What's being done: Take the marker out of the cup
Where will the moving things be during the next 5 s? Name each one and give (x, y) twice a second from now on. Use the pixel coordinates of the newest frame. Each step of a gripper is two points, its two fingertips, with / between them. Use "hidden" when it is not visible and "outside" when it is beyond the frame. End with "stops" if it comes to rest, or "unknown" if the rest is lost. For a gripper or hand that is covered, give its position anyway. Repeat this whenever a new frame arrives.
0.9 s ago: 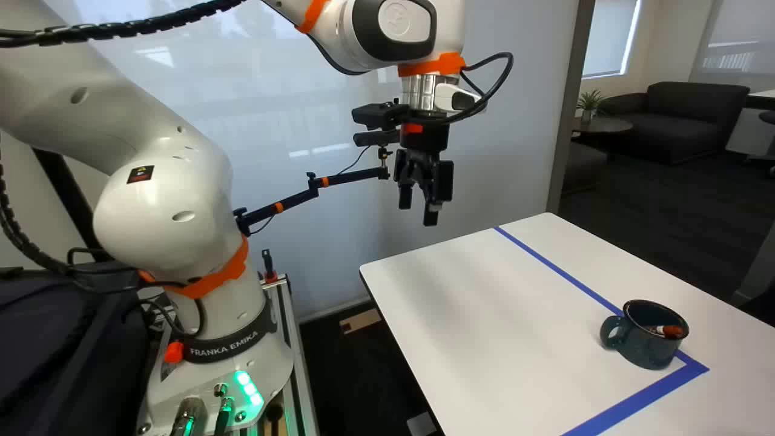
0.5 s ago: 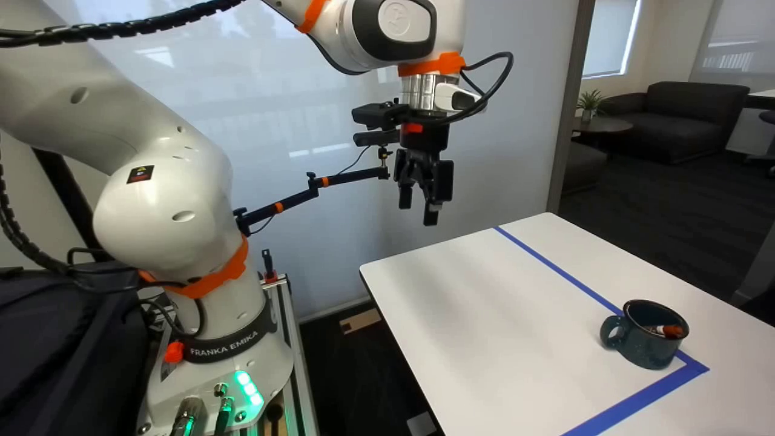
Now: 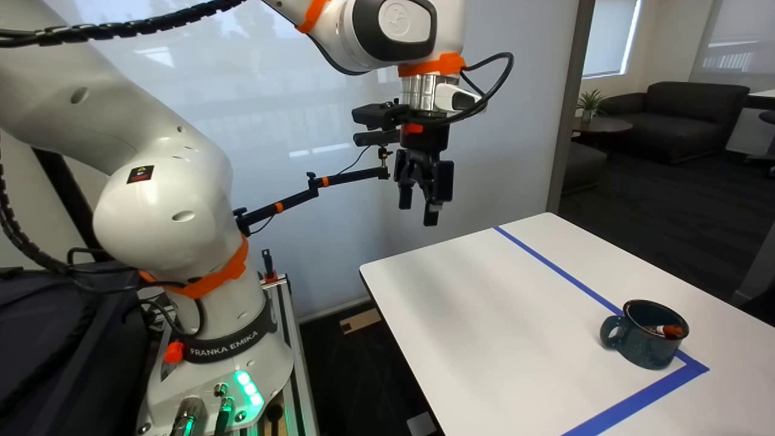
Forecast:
gripper: (431, 225)/(406, 210) (500, 245)/(456, 236) (628, 283)/(555, 284) (684, 276)/(620, 295) (706, 267)/(650, 290) (735, 297)/(675, 317) (733, 296)/(674, 315) (718, 288)/(665, 309) (697, 297)/(648, 316) (704, 307)/(656, 326) (697, 297)/(656, 317)

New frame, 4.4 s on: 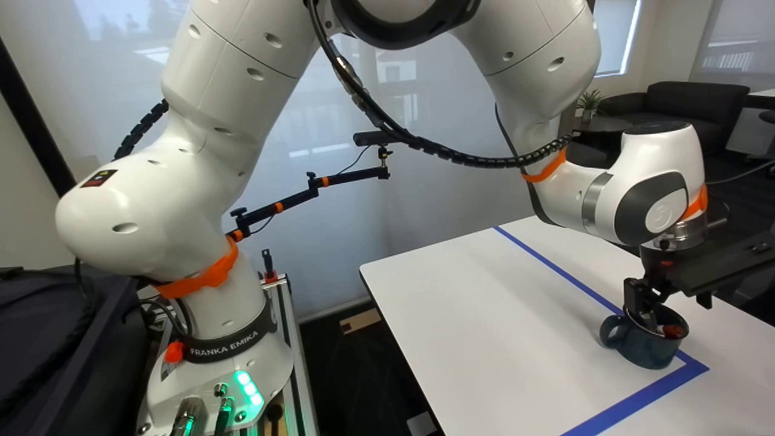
red-capped marker: (660, 331) (660, 331) (660, 331) (660, 331) (660, 331) (660, 331) (660, 329) (660, 325) (660, 279) (614, 240) (569, 251)
gripper: (703, 307)/(654, 325) (700, 298)/(658, 319) (687, 300)/(647, 319) (685, 309)/(654, 324) (672, 320)/(660, 325) (664, 324)/(650, 330) (659, 328)/(649, 332) (661, 325)/(653, 329) (680, 281)/(672, 286) (616, 229)/(610, 233) (566, 248)/(561, 252)

